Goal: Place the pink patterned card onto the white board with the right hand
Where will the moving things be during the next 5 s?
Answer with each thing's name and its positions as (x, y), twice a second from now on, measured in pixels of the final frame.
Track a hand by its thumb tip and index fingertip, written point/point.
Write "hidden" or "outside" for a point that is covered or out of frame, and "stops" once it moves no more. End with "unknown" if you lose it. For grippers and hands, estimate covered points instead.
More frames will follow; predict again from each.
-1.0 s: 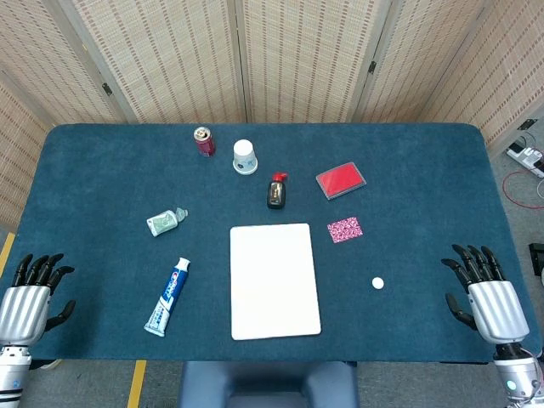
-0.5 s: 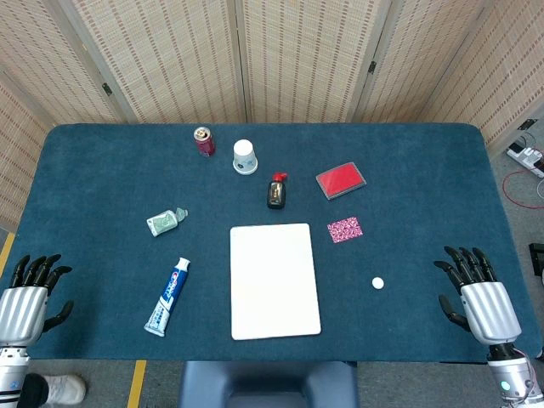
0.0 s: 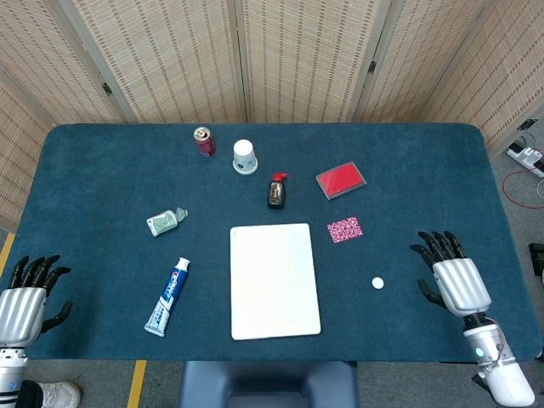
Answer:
pink patterned card: (344, 229) (344, 229) (344, 229) (344, 229) (344, 229) (344, 229) (346, 232) (344, 233) (320, 242) (286, 260) (285, 259)
left robot hand: (71, 303)/(71, 269) (69, 303)/(68, 271) (65, 304)/(65, 273) (65, 304)/(65, 273) (65, 307)/(64, 275) (64, 308)/(63, 276) stops
right robot hand: (420, 280)/(410, 247) (385, 252)/(376, 222) (360, 241)/(351, 212) (351, 241)/(342, 212) (349, 239)/(340, 213) (348, 238)/(340, 214) (349, 237)/(342, 216) (348, 236)/(341, 217) (326, 244)/(316, 225) (293, 260)/(281, 240) (314, 263)/(297, 234)

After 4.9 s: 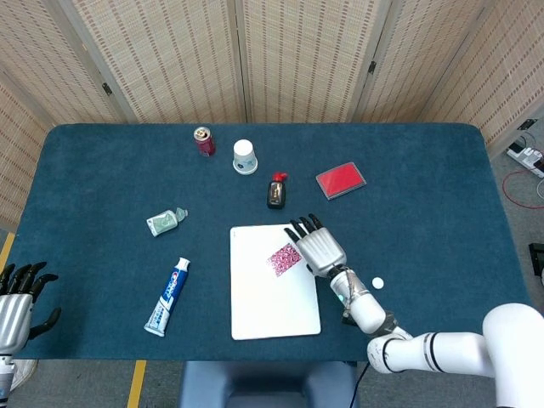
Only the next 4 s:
small white round magnet: (377, 283) (377, 283) (377, 283) (377, 283) (377, 283) (377, 284) (362, 277) (315, 265) (290, 260)
right robot hand: (303, 259)/(285, 229) (357, 277)/(345, 253) (380, 286)/(372, 266) (380, 287)/(374, 271) (379, 287)/(373, 271) (378, 287)/(372, 271) (363, 281)/(356, 264) (316, 268)/(306, 250) (291, 264)/(280, 243)

